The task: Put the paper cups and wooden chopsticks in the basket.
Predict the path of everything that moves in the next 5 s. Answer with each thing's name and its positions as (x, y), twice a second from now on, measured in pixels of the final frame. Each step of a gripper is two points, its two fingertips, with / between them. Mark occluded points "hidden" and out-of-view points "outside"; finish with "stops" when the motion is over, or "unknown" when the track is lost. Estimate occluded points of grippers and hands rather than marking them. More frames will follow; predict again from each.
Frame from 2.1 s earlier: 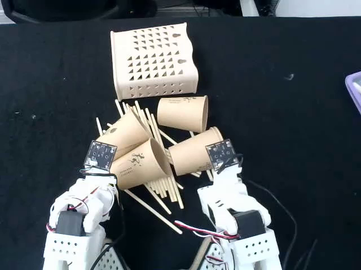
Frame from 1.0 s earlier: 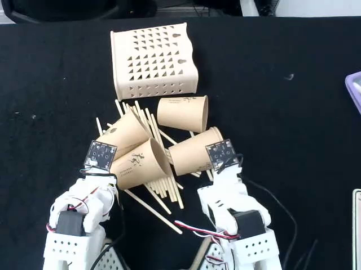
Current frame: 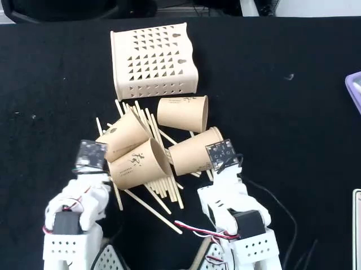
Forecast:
beige perforated basket: (155, 61) (155, 61) (155, 61) (155, 61) (155, 61) (155, 61) (154, 59) (134, 51) (97, 48) stops
left gripper: (102, 189)/(97, 188) (47, 159)/(39, 160) (47, 109)/(32, 108) (93, 83)/(73, 78) (115, 69)/(97, 67) (114, 59)/(102, 62) (117, 58)/(109, 61) (100, 70)/(95, 71) (70, 88)/(64, 87) (62, 51)/(56, 54) (93, 34)/(91, 47)
right gripper: (214, 181)/(220, 180) (238, 150)/(246, 148) (265, 119)/(285, 116) (255, 113)/(286, 110) (226, 117)/(248, 115) (225, 118)/(248, 116) (224, 119)/(247, 117) (220, 121)/(242, 118) stops

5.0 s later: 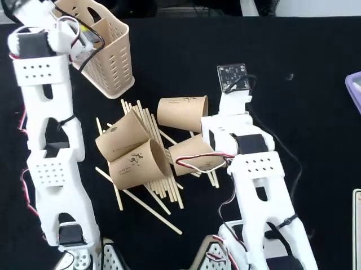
beige perforated basket: (96, 48) (101, 48) (126, 50) (147, 57) (164, 63) (175, 68) (186, 72) (184, 81) (184, 84) (181, 87) (180, 87)
brown paper cup: (183, 114) (183, 114) (183, 114) (183, 114) (185, 116) (191, 121) (198, 127) (199, 130) (201, 132) (203, 134) (205, 132)
brown paper cup: (199, 154) (199, 154) (199, 154) (199, 153) (200, 155) (202, 164) (204, 174) (207, 197) (208, 203) stops
left gripper: (93, 33)/(91, 46) (100, 53)/(97, 55) (116, 60)/(112, 59) (133, 63)/(129, 62) (148, 67)/(143, 65) (157, 70)/(153, 68) (167, 74)/(163, 72) (169, 81)/(164, 78) (170, 82)/(165, 80) stops
right gripper: (219, 122)/(242, 119) (219, 122)/(242, 119) (223, 114)/(246, 112) (234, 91)/(259, 90) (241, 75)/(267, 76) (240, 77)/(265, 78) (238, 79)/(264, 80) (219, 60)/(247, 69) (216, 54)/(244, 63) (219, 38)/(253, 43) (217, 36)/(233, 38)

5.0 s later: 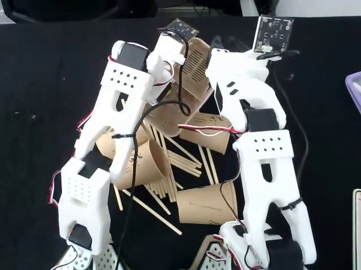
beige perforated basket: (180, 87) (186, 87) (185, 89) (184, 92) (184, 91) (183, 85) (184, 80) (183, 80) (173, 74) (155, 69) (160, 78)
brown paper cup: (205, 132) (206, 131) (206, 127) (205, 124) (205, 126) (208, 129) (205, 128) (207, 125) stops
brown paper cup: (139, 165) (139, 165) (136, 180) (134, 198) (139, 226) (139, 231) stops
brown paper cup: (123, 136) (123, 136) (117, 150) (114, 165) (118, 177) stops
pile of wooden chopsticks: (153, 155) (153, 155) (148, 157) (143, 159) stops
wooden chopstick: (138, 201) (138, 201) (133, 210) (128, 217) stops
left gripper: (171, 83)/(167, 81) (174, 80)/(169, 78) (178, 78)/(173, 79) (182, 77)/(175, 81) (179, 74)/(173, 78) (168, 60)/(163, 67) (158, 55)/(154, 62) (150, 70)/(144, 75) (139, 64)/(134, 67) (121, 62)/(115, 65) (125, 58)/(121, 65)
right gripper: (217, 36)/(231, 38) (236, 54)/(243, 54) (240, 53)/(262, 57) (238, 56)/(270, 60) (215, 67)/(240, 65) (218, 66)/(236, 64) (219, 59)/(230, 57) (217, 59)/(225, 57) (209, 56)/(217, 55) (193, 53)/(201, 52) (196, 56)/(204, 55)

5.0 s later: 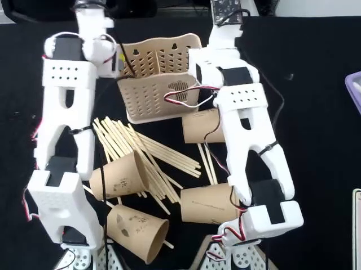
brown paper cup: (208, 126) (208, 126) (208, 126) (208, 126) (208, 125) (213, 124) (221, 124) (229, 123) (236, 64) (215, 36) (195, 37)
brown paper cup: (138, 233) (137, 235) (136, 237) (134, 240) stops
left gripper: (125, 58)/(121, 65) (116, 48)/(116, 58) (114, 55)/(112, 64) (101, 92)/(98, 99) (98, 134)/(95, 140) (96, 147)/(92, 153) stops
right gripper: (196, 56)/(204, 55) (196, 47)/(208, 46) (212, 46)/(231, 44) (239, 89)/(261, 89) (226, 123)/(245, 120) (226, 129)/(241, 125) (231, 129)/(241, 125) (235, 129)/(241, 125) (248, 74)/(255, 67) (231, 42)/(238, 39) (211, 35)/(216, 38)

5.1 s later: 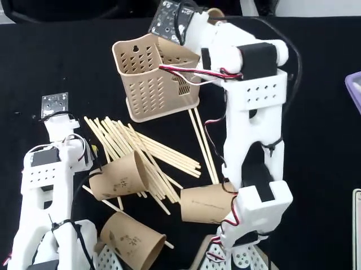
beige perforated basket: (160, 73) (160, 74) (160, 73) (160, 73) (158, 73) (156, 73) (156, 73) (156, 73) (155, 74) (154, 75) (154, 77)
brown paper cup: (191, 37) (184, 43) (187, 34) (186, 37) (180, 40) (174, 46) (174, 50) (174, 55) (174, 56) (174, 57) (174, 62)
left gripper: (97, 150)/(92, 156) (97, 150)/(92, 156) (97, 150)/(92, 156) (97, 150)/(92, 156) (97, 150)/(92, 156) (93, 139)/(88, 144) (84, 113)/(76, 113) (75, 87)/(64, 83) (92, 67)/(81, 61) (116, 48)/(104, 43) (124, 70)/(107, 66)
right gripper: (206, 34)/(212, 38) (199, 38)/(204, 43) (194, 35)/(200, 38) (194, 35)/(200, 39) (188, 37)/(195, 40) (184, 40)/(191, 41) (188, 41)/(194, 42) (191, 43)/(198, 43) (192, 44)/(198, 44) (191, 45)/(198, 45) (191, 50)/(198, 50)

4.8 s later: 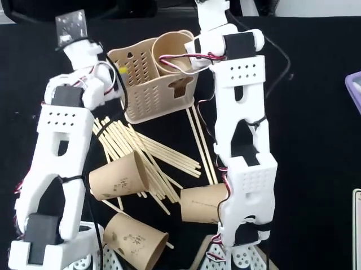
beige perforated basket: (155, 76) (152, 77) (150, 78) (141, 78) (137, 77) (138, 78) (139, 79) (136, 79) (134, 77) stops
brown paper cup: (175, 61) (172, 63) (169, 65) (161, 62) (157, 61) (159, 62) (161, 60) (159, 53) (154, 61) stops
left gripper: (127, 70)/(106, 65) (119, 70)/(108, 68) (115, 67)/(109, 67) (107, 64)/(101, 64) (102, 63)/(97, 63) (104, 63)/(98, 63) (104, 63)/(98, 63) (102, 59)/(95, 59) (106, 48)/(94, 48) (93, 40)/(81, 34) (52, 71)/(49, 76)
right gripper: (192, 49)/(199, 49) (189, 52)/(196, 52) (185, 56)/(192, 56) (177, 55)/(184, 54) (174, 53)/(181, 52) (176, 53)/(183, 52) (179, 52)/(187, 50) (188, 45)/(204, 43) (206, 54)/(224, 47) (213, 86)/(231, 78) (166, 153)/(180, 141)

